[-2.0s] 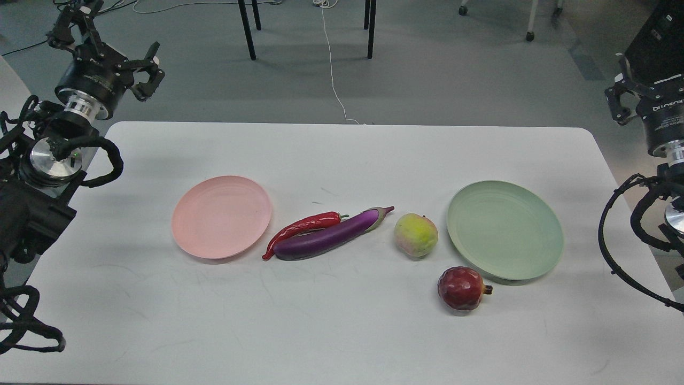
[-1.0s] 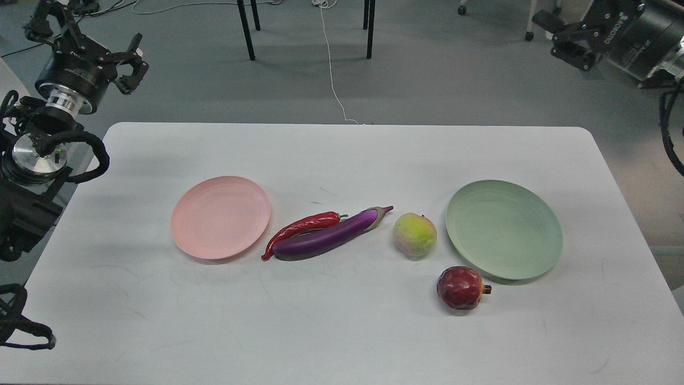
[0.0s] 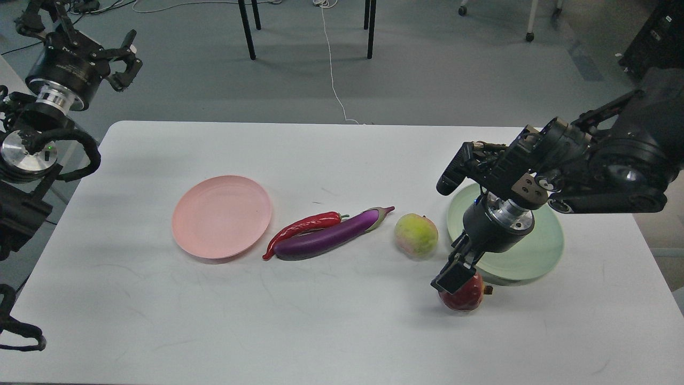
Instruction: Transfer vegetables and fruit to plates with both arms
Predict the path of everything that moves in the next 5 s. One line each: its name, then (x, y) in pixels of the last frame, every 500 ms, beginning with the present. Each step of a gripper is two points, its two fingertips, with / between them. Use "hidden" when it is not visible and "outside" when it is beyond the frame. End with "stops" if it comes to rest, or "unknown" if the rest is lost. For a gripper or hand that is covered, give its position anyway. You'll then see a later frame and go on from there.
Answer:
dark red pomegranate: (462, 289) (462, 289) (455, 284) (448, 280) (467, 250) (508, 243) (522, 244) stops
yellow-green peach: (416, 235) (416, 235) (416, 235) (416, 235) (416, 235) (416, 235) (416, 235) (416, 235) (416, 235) (417, 227) (420, 216)
robot's left gripper: outside/(128, 27) outside/(111, 23) outside/(102, 19) outside/(84, 15) outside/(85, 15) outside/(87, 16) outside/(84, 14) outside/(78, 13) outside/(74, 12) stops
robot's right gripper: (430, 285)/(451, 251) (452, 307)/(469, 271) (442, 312)/(456, 277) (448, 302)/(456, 281) (472, 236)/(488, 220) (514, 251)/(540, 232) (481, 218)/(509, 197) (415, 231)/(439, 208) (406, 238)/(430, 214) (404, 246)/(423, 227) (408, 225)/(423, 210)

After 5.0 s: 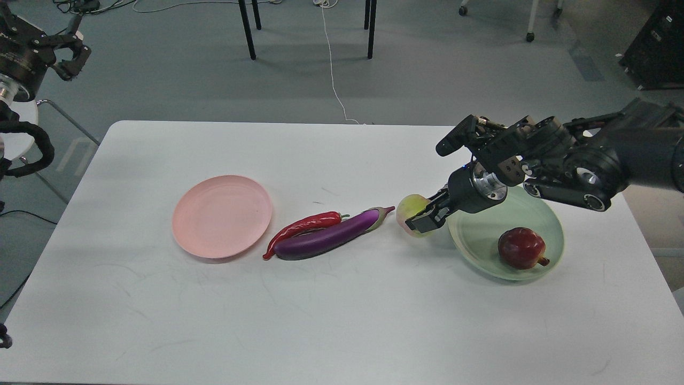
dark red pomegranate: (522, 248) (526, 251) (546, 267) stops
yellow-green peach: (418, 216) (505, 209) (525, 223) stops
green plate: (506, 230) (506, 230) (515, 245) stops
purple eggplant: (330, 235) (330, 235) (330, 235) (330, 235) (330, 235) (330, 235) (330, 235) (330, 235) (330, 235) (351, 224) (252, 178)
robot's left gripper: outside/(72, 12) outside/(68, 11) outside/(75, 13) outside/(80, 9) outside/(193, 36) (332, 120)/(302, 127) (324, 232)/(303, 203) (313, 247)/(302, 227) (315, 251)/(306, 234) (326, 240)/(324, 235) (240, 187)/(235, 182)
robot's right gripper: (407, 226)/(422, 211) (496, 218)/(514, 206) (511, 233)/(538, 217) (485, 158)/(517, 148) (514, 34)/(526, 66) outside/(572, 41) (669, 94)/(609, 122) (659, 105)/(600, 131) (659, 105)/(600, 131) (661, 101)/(602, 126) (665, 97)/(604, 122)

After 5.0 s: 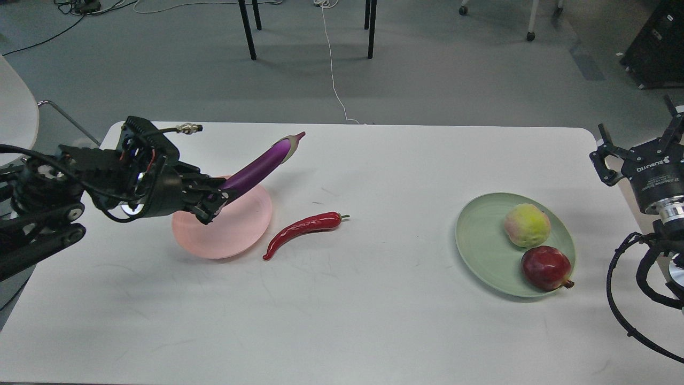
purple eggplant: (248, 176) (229, 196) (233, 212) stops
red chili pepper: (305, 228) (305, 228) (305, 228) (305, 228) (305, 228) (305, 228) (319, 202) (262, 182) (210, 184) (216, 198) (216, 199)
robot's left gripper: (234, 190)/(230, 185) (217, 228)/(194, 208) (235, 214)/(208, 189) (327, 217)/(308, 189) (323, 231)/(308, 209) (310, 231)/(301, 219) (321, 210)/(317, 204) (217, 170)/(211, 165) (224, 192)/(197, 173) (233, 119)/(201, 122) outside/(171, 3)
robot's right gripper: (665, 97)/(604, 122) (660, 93)/(599, 118) (656, 95)/(596, 121) (665, 95)/(603, 120) (670, 96)/(607, 121) (673, 96)/(609, 120) (676, 96)/(612, 120) (674, 98)/(610, 122) (679, 96)/(614, 121) (683, 93)/(618, 118) outside/(666, 40)

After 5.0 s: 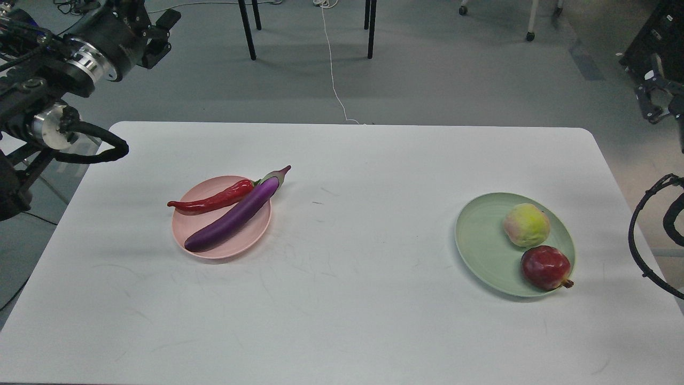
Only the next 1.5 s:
robot's left gripper: outside/(174, 8) outside outside/(149, 35) outside/(145, 34)
robot's right gripper: outside/(659, 52) outside/(648, 23) outside/(617, 51) (672, 28)/(605, 53)

